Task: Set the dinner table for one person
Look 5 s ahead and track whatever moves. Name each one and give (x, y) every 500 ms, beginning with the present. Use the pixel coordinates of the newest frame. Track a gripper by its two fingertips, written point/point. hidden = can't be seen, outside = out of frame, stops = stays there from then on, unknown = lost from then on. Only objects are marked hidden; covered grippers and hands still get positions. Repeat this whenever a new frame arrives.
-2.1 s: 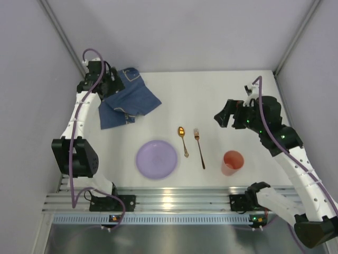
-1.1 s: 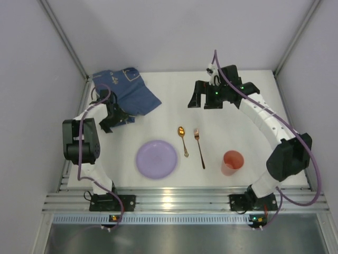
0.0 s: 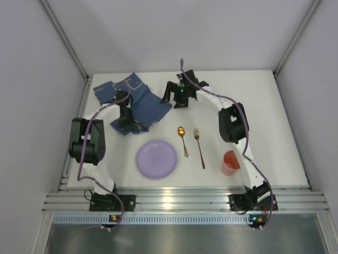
blue cloth placemat: (134, 104) (135, 106) (134, 107) (141, 107) (177, 111) (177, 113) (177, 113) (178, 113) (180, 114) stops
gold spoon: (183, 141) (183, 141) (183, 141) (183, 141) (192, 145) (192, 147) (192, 147) (192, 147) (194, 148) stops
copper fork: (200, 148) (200, 148) (200, 148) (200, 148) (202, 150) (202, 151) (202, 151) (202, 152) (203, 154) (205, 156) (205, 156)
robot's left gripper: (133, 130)/(133, 130) (131, 131)/(131, 131) (132, 132)/(132, 132) (133, 133)/(133, 133) (146, 130)/(146, 130) (132, 128)/(149, 125) (134, 106)/(149, 102) (148, 102)/(156, 98) (154, 107)/(154, 107) stops
robot's right gripper: (161, 104)/(173, 108) (165, 102)/(178, 105) (154, 113)/(161, 114) (176, 113)/(176, 113) (219, 127)/(219, 127) (214, 126)/(230, 131) (204, 94)/(219, 98) (199, 93)/(214, 98) (198, 87)/(209, 94) (189, 90)/(195, 95) (192, 95)/(193, 95)

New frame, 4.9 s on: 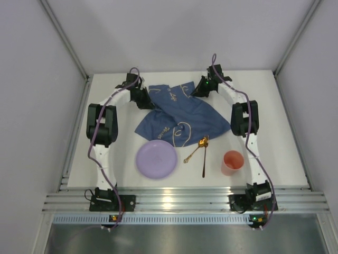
blue cloth placemat: (182, 115) (183, 110) (176, 110) (171, 110) (172, 110) stops
purple plate: (156, 159) (156, 159) (156, 159) (156, 159) (156, 159) (156, 159) (156, 159) (156, 159) (158, 161) (163, 161) (170, 155)
robot's left gripper: (154, 108)/(154, 108) (139, 110)/(139, 110) (125, 104)/(133, 100) (120, 104)/(134, 97) (129, 123)/(143, 116) (134, 127)/(147, 119) (139, 124)/(152, 117) (142, 138)/(155, 133) (143, 147)/(153, 144) (148, 149)/(149, 149) (153, 155)/(153, 155)
robot's right gripper: (192, 95)/(192, 96) (220, 90)/(220, 90) (211, 89)/(214, 92) (210, 88)/(219, 95) (212, 87)/(221, 94) (210, 98)/(219, 104) (211, 95)/(221, 101) (215, 100)/(226, 106) (215, 104)/(226, 110) (216, 108)/(227, 114) (219, 112)/(230, 118)

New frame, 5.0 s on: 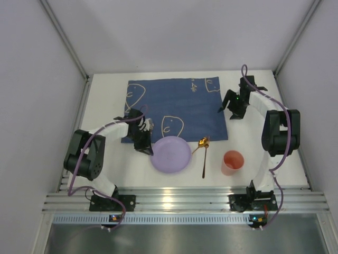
purple plate: (171, 155) (181, 114) (170, 99) (170, 105) stops
pink cup: (232, 162) (232, 162) (232, 162) (232, 162) (232, 162) (232, 162) (232, 162) (233, 163) (234, 163) (233, 117) (221, 78)
robot's left gripper: (152, 154)/(152, 154) (162, 117)/(162, 117) (155, 103)/(155, 103) (151, 114)/(158, 112) (151, 113)/(157, 111) (151, 112)/(159, 110) (149, 109)/(163, 104) (148, 109)/(162, 104) (148, 110)/(162, 104) (144, 108)/(159, 103) (138, 120)/(153, 115)
robot's right gripper: (219, 112)/(230, 118) (220, 114)/(231, 121) (222, 115)/(233, 122) (225, 115)/(236, 122) (226, 116)/(237, 123) (230, 114)/(243, 122) (236, 130)/(252, 138) (238, 151)/(253, 158) (242, 167)/(244, 168) (248, 114)/(248, 114) (223, 83)/(223, 84)

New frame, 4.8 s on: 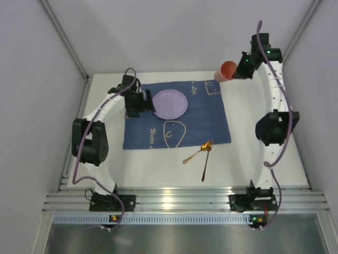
pink cup: (226, 72) (210, 90) (206, 88) stops
robot's left gripper: (140, 116)/(155, 111) (135, 122)/(151, 117) (135, 123)/(150, 118) (135, 121)/(151, 117) (160, 124)/(176, 126) (182, 145)/(195, 153) (184, 145)/(194, 152) (187, 146)/(196, 153) (191, 150)/(197, 155) (195, 156)/(197, 158) (195, 156)/(195, 156)
robot's right gripper: (233, 78)/(233, 78) (215, 92)/(219, 94) (207, 87)/(221, 91) (203, 83)/(219, 88) (207, 79)/(224, 84) (229, 108)/(248, 113) (234, 125)/(254, 130) (233, 127)/(253, 133) (232, 129)/(252, 134) (233, 129)/(253, 134) (229, 130)/(249, 134)

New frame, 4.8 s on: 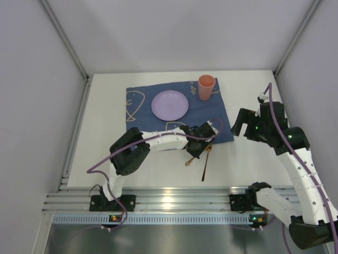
gold spoon: (198, 153) (199, 151) (199, 147) (199, 144) (201, 141) hidden (197, 122) (200, 123) (203, 122) stops
robot's left gripper: (195, 157)/(195, 157) (194, 158)/(194, 158) (196, 148)/(196, 148) (199, 144)/(199, 144) (201, 142)/(202, 142) (190, 135)/(208, 142) (173, 137)/(192, 141) (167, 140)/(186, 144) (166, 140)/(185, 144) (180, 150)/(197, 157) (200, 154)/(214, 161)
robot's right gripper: (233, 130)/(253, 134) (222, 131)/(240, 136) (218, 117)/(232, 126) (205, 123)/(214, 131) (205, 131)/(206, 132) (200, 109)/(201, 109) (198, 116)/(199, 116) (200, 111)/(202, 110) (193, 115)/(200, 112) (213, 114)/(231, 111) (244, 138)/(268, 139)

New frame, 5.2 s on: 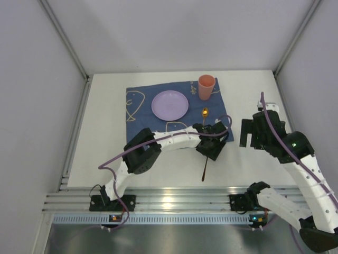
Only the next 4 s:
copper fork: (206, 160) (208, 160) (197, 157) (156, 133) (142, 126) stops
robot's left gripper: (204, 154)/(214, 160) (208, 155)/(211, 156) (206, 155)/(206, 155) (149, 117)/(149, 117) (142, 121)/(142, 121) (134, 119)/(150, 117) (123, 115)/(143, 112) (110, 128)/(131, 125) (107, 132)/(127, 128)
robot's right gripper: (245, 139)/(268, 141) (243, 138)/(267, 138) (241, 138)/(265, 138) (240, 135)/(263, 136) (239, 135)/(262, 136) (237, 137)/(259, 138) (231, 137)/(251, 141) (222, 148)/(239, 150) (222, 149)/(238, 151)

